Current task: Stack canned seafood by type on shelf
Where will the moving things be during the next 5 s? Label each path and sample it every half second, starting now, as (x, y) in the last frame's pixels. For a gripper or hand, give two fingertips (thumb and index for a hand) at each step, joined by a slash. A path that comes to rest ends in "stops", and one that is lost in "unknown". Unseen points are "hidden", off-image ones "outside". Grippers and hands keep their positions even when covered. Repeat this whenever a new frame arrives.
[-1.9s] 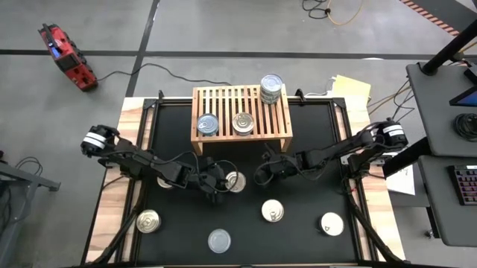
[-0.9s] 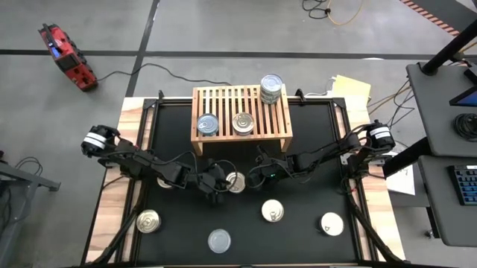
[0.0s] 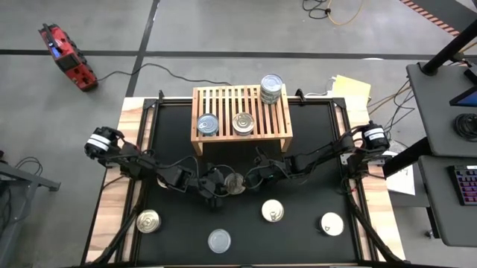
silver pull-tab can: (235, 183) (233, 184) (232, 184) (233, 183) (240, 176) (239, 142) (241, 121) (245, 118) stops
left gripper: (227, 188)/(226, 184) (228, 189)/(227, 184) (229, 189)/(227, 185) (228, 189)/(227, 185) (226, 185)/(224, 182) (227, 182)/(226, 178) (228, 178)/(226, 175) (228, 175)/(227, 172) (228, 175)/(227, 172) (229, 174)/(227, 171) (232, 169)/(230, 167)
right gripper: (241, 179)/(244, 187) (237, 179)/(240, 187) (233, 179)/(238, 188) (236, 182)/(238, 187) (244, 176)/(247, 181) (242, 145)/(245, 149) (243, 124)/(247, 128) (247, 120)/(251, 123) (247, 120)/(251, 123) stops

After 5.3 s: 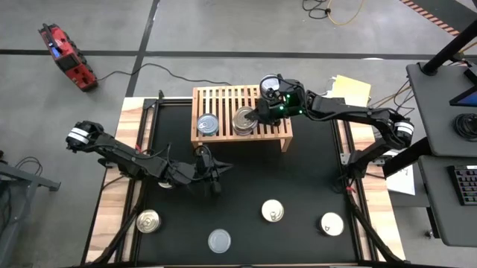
left gripper: (233, 167)/(232, 164) (234, 159)/(233, 156) (236, 152)/(234, 149) (236, 148)/(234, 145) (236, 146)/(234, 143) (235, 144)/(233, 141) stops

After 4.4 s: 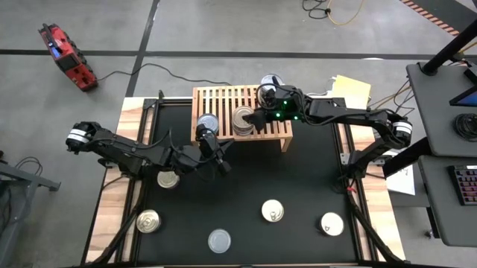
left gripper: (234, 141)/(233, 138) (234, 141)/(233, 138) (233, 143)/(232, 140) (230, 149)/(228, 146) (226, 156)/(224, 153) (222, 161)/(220, 158) (217, 164)/(216, 161) (213, 168)/(211, 165) (207, 174)/(206, 170) (202, 180)/(201, 176) (206, 182)/(205, 178)
right gripper: (242, 118)/(247, 122) (242, 115)/(250, 123) (243, 113)/(252, 125) (245, 118)/(253, 128) (247, 123)/(254, 132) (248, 128)/(254, 135) (249, 133)/(256, 138) (253, 134)/(260, 139) (264, 127)/(270, 138) (274, 120)/(279, 137) (277, 137)/(280, 152)

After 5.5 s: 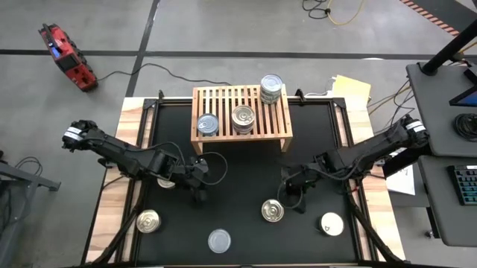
pale gold pull-tab can: (273, 211) (273, 211) (273, 211) (270, 210) (265, 206) (260, 198) (256, 191) stops
left gripper: (209, 180)/(209, 176) (217, 186)/(216, 182) (224, 191)/(223, 187) (228, 194)/(228, 190) (231, 193)/(230, 190) (237, 193)/(237, 189) (242, 192)/(241, 188) (242, 192)/(241, 188) (244, 193)/(243, 189) stops
right gripper: (278, 162)/(282, 174) (277, 171)/(281, 189) (273, 174)/(279, 195) (271, 178)/(277, 200) (270, 180)/(275, 201) (270, 181)/(273, 196) (272, 182)/(274, 191) (279, 177)/(282, 186) (289, 170)/(293, 179) (268, 179)/(271, 188) (265, 179)/(268, 188)
human hand: outside outside outside outside outside outside outside outside (16, 104)/(27, 115) (135, 57)/(135, 68) (229, 38)/(223, 45)

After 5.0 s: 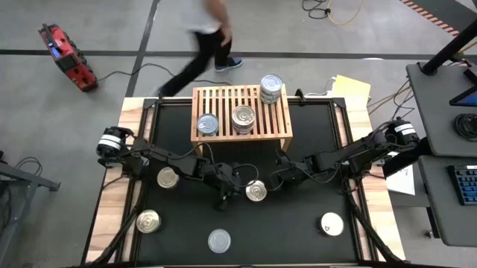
pale gold pull-tab can: (256, 191) (256, 191) (256, 191) (256, 191) (256, 192) (255, 192) (254, 193) (257, 188) (269, 170) (272, 153) (272, 137)
left gripper: (245, 194)/(245, 190) (247, 193)/(246, 189) (248, 193)/(247, 189) (248, 194)/(247, 190) (248, 196)/(247, 192) (247, 196)/(246, 192) (247, 196)/(246, 192) (245, 195)/(244, 191) (235, 193)/(234, 189) stops
right gripper: (265, 179)/(268, 188) (264, 180)/(268, 189) (263, 181)/(267, 189) (259, 186)/(263, 194) (258, 190)/(261, 196) (256, 191)/(260, 196) (255, 190)/(259, 196) (259, 186)/(262, 191) (271, 169)/(275, 173) (274, 152)/(277, 156) (274, 135)/(277, 139)
human hand: (229, 38)/(223, 45) (352, 24)/(346, 30) (467, 10)/(461, 16) outside outside outside outside outside outside outside outside

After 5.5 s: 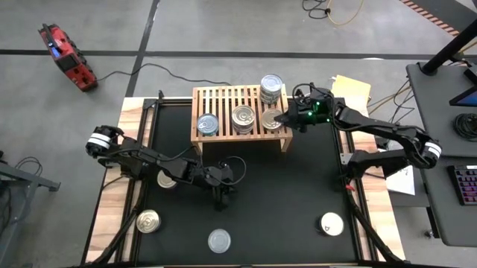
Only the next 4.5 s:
left gripper: (236, 191)/(236, 187) (237, 190)/(236, 186) (237, 189)/(236, 185) (237, 189)/(236, 185) (237, 189)/(236, 185) (237, 189)/(236, 186) (236, 191)/(236, 187) (234, 193)/(233, 189) (229, 194)/(229, 191) (226, 196)/(225, 192)
right gripper: (274, 118)/(277, 122) (273, 118)/(277, 122) (273, 118)/(277, 122) (273, 118)/(277, 122) (274, 118)/(278, 123) (276, 119)/(281, 125) (277, 119)/(283, 127) (279, 119)/(285, 127) (282, 120)/(288, 127) (285, 120)/(291, 127)

